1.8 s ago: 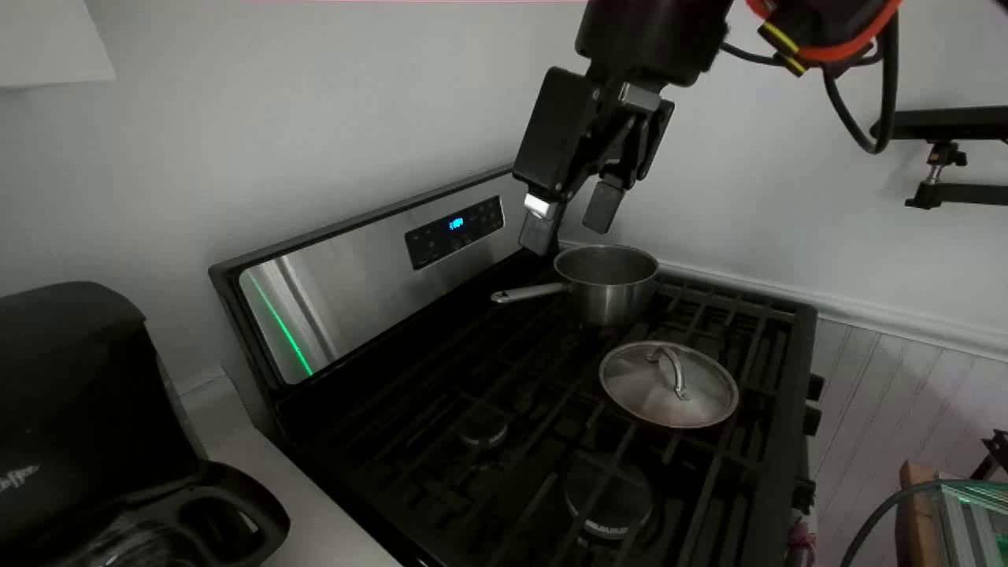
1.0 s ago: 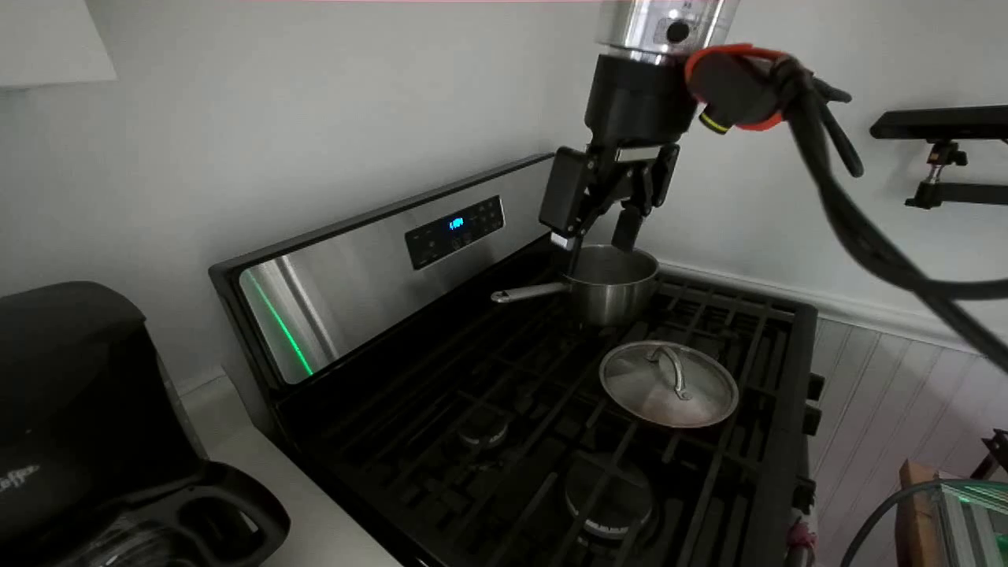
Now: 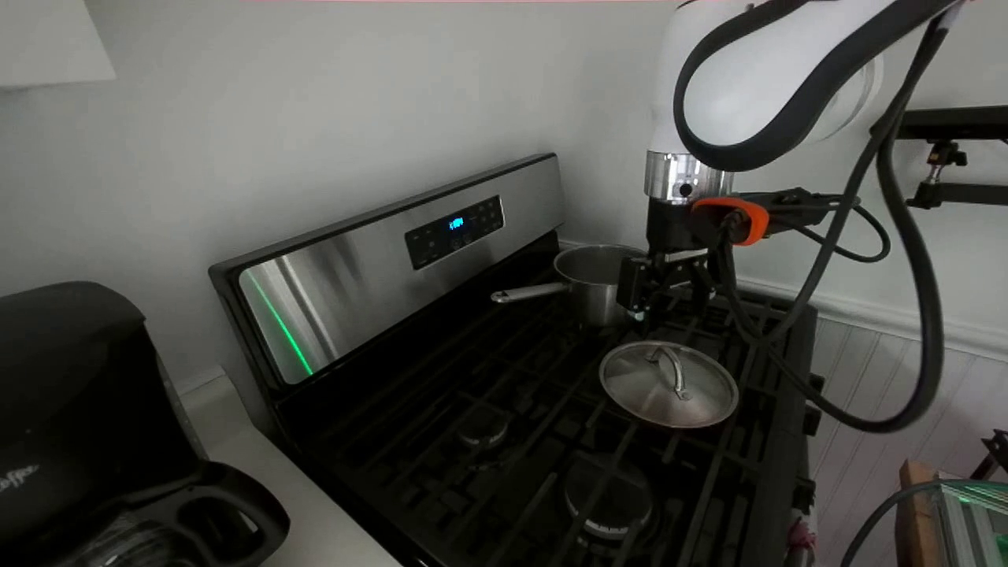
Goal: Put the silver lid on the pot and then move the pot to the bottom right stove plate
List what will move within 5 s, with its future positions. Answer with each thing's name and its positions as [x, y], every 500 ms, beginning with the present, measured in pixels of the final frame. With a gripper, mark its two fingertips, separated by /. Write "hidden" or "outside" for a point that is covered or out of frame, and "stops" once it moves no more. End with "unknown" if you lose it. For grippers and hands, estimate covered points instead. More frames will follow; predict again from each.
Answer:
silver lid: [668, 383] [668, 383] [668, 383] [668, 382] [670, 381] [671, 380] [667, 361] [663, 311] [651, 262] [645, 250] [641, 243]
gripper: [696, 316]/[643, 334] [701, 322]/[648, 338] [711, 345]/[660, 364] [707, 357]/[658, 375] [691, 368]/[667, 377] [678, 369]/[673, 371] [673, 353]/[669, 355] [672, 299]/[666, 301] [660, 249]/[655, 250] [651, 235]/[646, 236] [656, 234]/[650, 234]

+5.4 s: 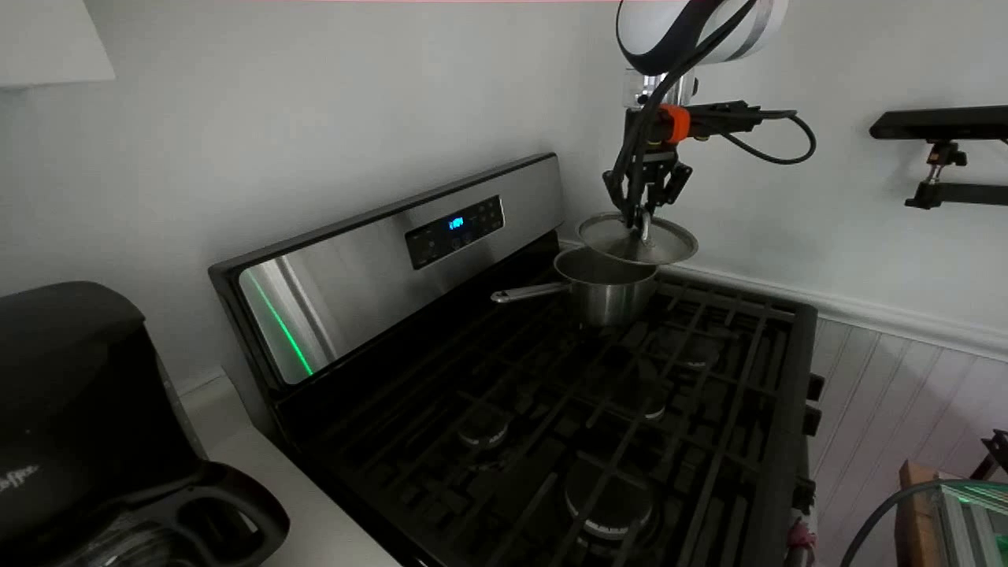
silver lid: [638, 238] [623, 245] [607, 252] [596, 259] [601, 260] stops
gripper: [645, 229]/[640, 229] [623, 235]/[618, 236] [608, 246]/[603, 247] [600, 250]/[596, 251] [606, 253]/[602, 253] [609, 255]/[605, 255] [609, 255]/[604, 255] [610, 254]/[605, 255] [614, 256]/[609, 257] [617, 256]/[605, 258] [625, 233]/[588, 240]

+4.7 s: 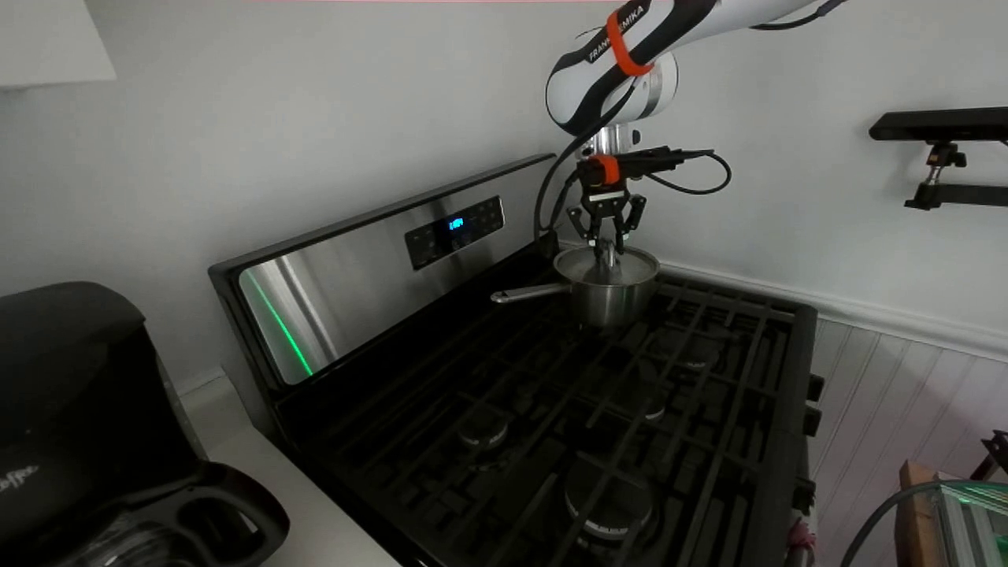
gripper: [621, 253]/[600, 257] [626, 223]/[581, 230] [630, 235]/[577, 239] [629, 236]/[576, 241] [609, 266]/[554, 267] [583, 284]/[531, 278] [575, 294]/[528, 283] [572, 293]/[529, 282] [561, 295]/[538, 289] [560, 294]/[545, 290] [561, 295]/[546, 291]

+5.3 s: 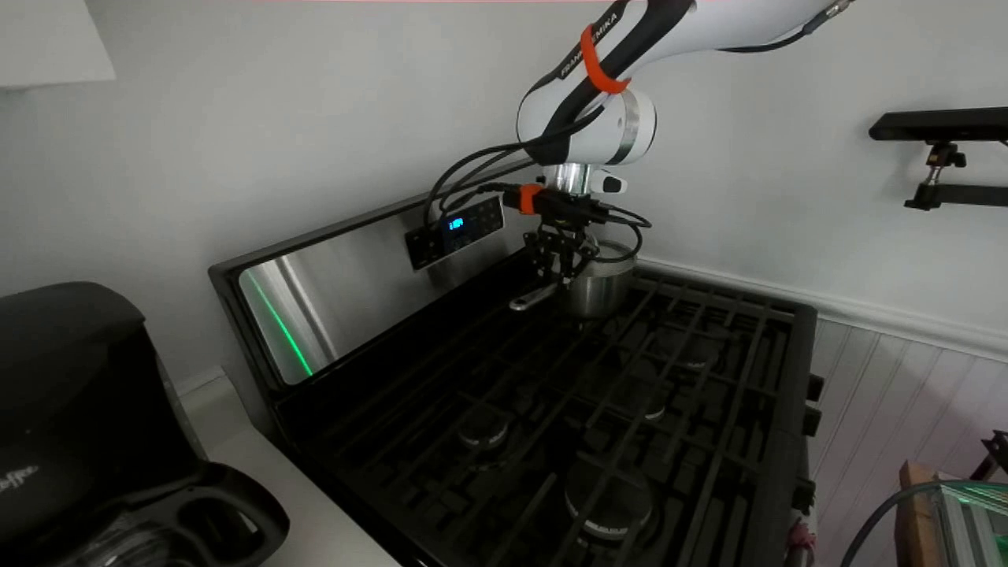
silver lid: [586, 257] [586, 257] [594, 259] [624, 262] [645, 270] [672, 275] [694, 279] [708, 283] [712, 285] stops
silver pot with long handle: [583, 282] [583, 282] [591, 284] [617, 287] [639, 295] [665, 301] [685, 306] [698, 310] [702, 312] stops
gripper: [561, 295]/[548, 291] [561, 295]/[549, 291] [568, 297]/[555, 292] [591, 301]/[578, 296] [608, 310]/[594, 304] [629, 314]/[615, 308] [650, 317]/[637, 310] [660, 322]/[646, 315] [663, 323]/[649, 316] [673, 325]/[658, 317] [676, 325]/[661, 318]

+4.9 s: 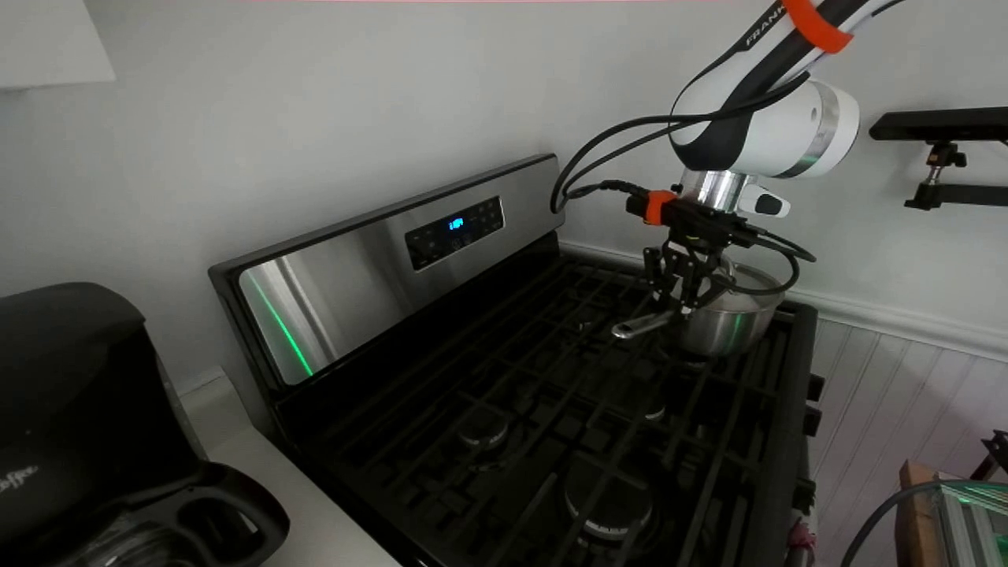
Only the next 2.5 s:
gripper: [676, 325]/[661, 317] [688, 324]/[658, 309] [703, 303]/[652, 279] [716, 243]/[659, 225] [749, 200]/[684, 193] [768, 186]/[698, 187]

